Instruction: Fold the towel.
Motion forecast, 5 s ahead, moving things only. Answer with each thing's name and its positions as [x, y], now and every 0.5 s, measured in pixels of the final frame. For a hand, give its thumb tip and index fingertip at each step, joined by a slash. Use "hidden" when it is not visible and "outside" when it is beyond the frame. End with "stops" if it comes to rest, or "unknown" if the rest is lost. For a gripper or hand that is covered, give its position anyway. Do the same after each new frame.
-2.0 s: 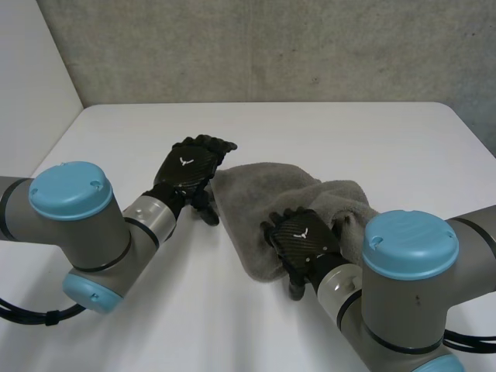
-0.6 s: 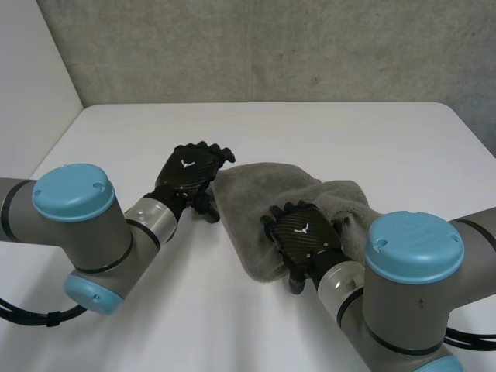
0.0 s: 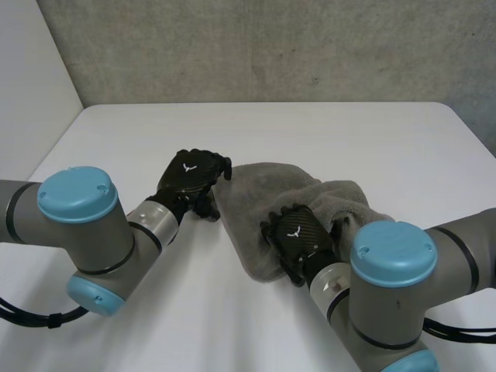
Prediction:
gray towel: [298, 219] [298, 214] [298, 225] [311, 233] [316, 235] [291, 235] [260, 233] [242, 232] [242, 232] [242, 232] [245, 203]
left robot hand: [216, 217]/[228, 178] [216, 233]/[239, 167] [216, 239]/[240, 172] [221, 241]/[243, 184] [221, 234]/[237, 198] [208, 222]/[223, 192] [193, 208]/[207, 179] [194, 208]/[208, 183] [206, 222]/[223, 200] [201, 222]/[217, 197] [198, 217]/[213, 194]
right robot hand: [298, 283]/[267, 239] [302, 253]/[275, 215] [298, 246]/[273, 209] [311, 226]/[286, 189] [316, 219]/[292, 184] [324, 223]/[302, 193] [335, 229]/[313, 203] [350, 228]/[322, 191] [352, 222]/[317, 172] [337, 224]/[311, 190] [341, 222]/[323, 202]

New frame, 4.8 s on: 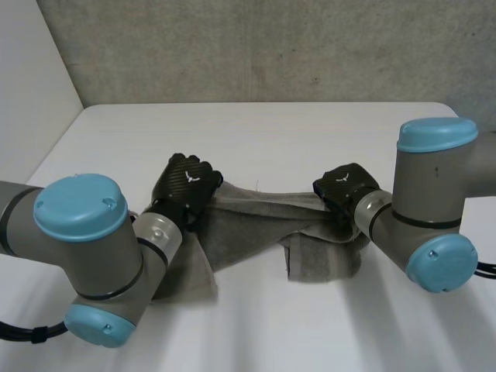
gray towel: [243, 232] [249, 161] [256, 90] [264, 73] [275, 136] [285, 198] [287, 202] [289, 206] stops
left robot hand: [198, 217]/[213, 194] outside outside outside outside [181, 240]/[195, 222] [174, 252]/[194, 219] [167, 263]/[193, 217] [165, 265]/[192, 216] [163, 254]/[184, 218] [162, 248]/[181, 220]
right robot hand: [341, 222]/[323, 202] outside outside outside outside [409, 214]/[395, 195] [407, 220]/[392, 202] [404, 227]/[388, 208] [403, 231]/[386, 212] stops

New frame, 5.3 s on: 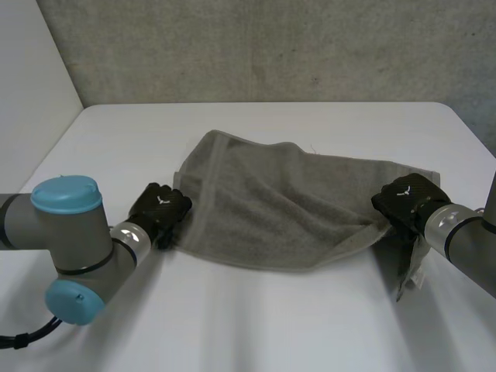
gray towel: [291, 205] [291, 205] [290, 199] [290, 194] [295, 201] [298, 195] [289, 188] [279, 205] [277, 224] stops
left robot hand: [163, 248]/[182, 221] [166, 246]/[184, 223] [163, 232]/[178, 213] [141, 206]/[153, 188] [118, 198]/[129, 179] [112, 193]/[123, 172] [93, 171]/[105, 147] [104, 175]/[114, 152] [136, 194]/[147, 159] [143, 199]/[159, 134] [155, 215]/[178, 140]
right robot hand: [402, 235]/[384, 215] [402, 235]/[384, 216] [402, 229]/[385, 209] [402, 231]/[384, 212] [417, 261]/[396, 243] [466, 242]/[446, 221] [485, 197]/[462, 170] [458, 193]/[434, 170] [426, 200]/[404, 169] [431, 209]/[404, 161] [432, 254]/[411, 224]

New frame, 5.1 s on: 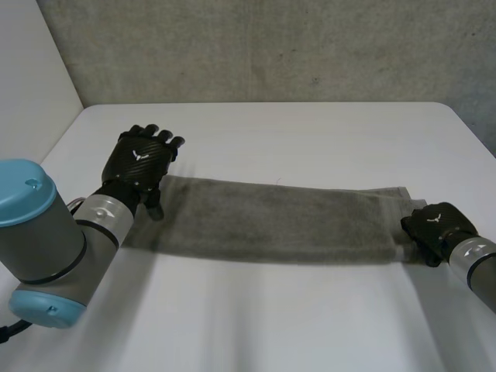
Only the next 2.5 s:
gray towel: [277, 222] [328, 228] [304, 233] [285, 233] [274, 232] [267, 231]
left robot hand: [157, 218]/[181, 141] [154, 217]/[177, 141] [150, 216]/[172, 140] [152, 213]/[173, 136] [154, 211]/[176, 131] [156, 209]/[177, 129]
right robot hand: [432, 263]/[412, 237] [483, 188]/[468, 166] [272, 229]/[259, 207] [241, 241]/[225, 218] [270, 238]/[253, 214] [288, 236]/[270, 211]

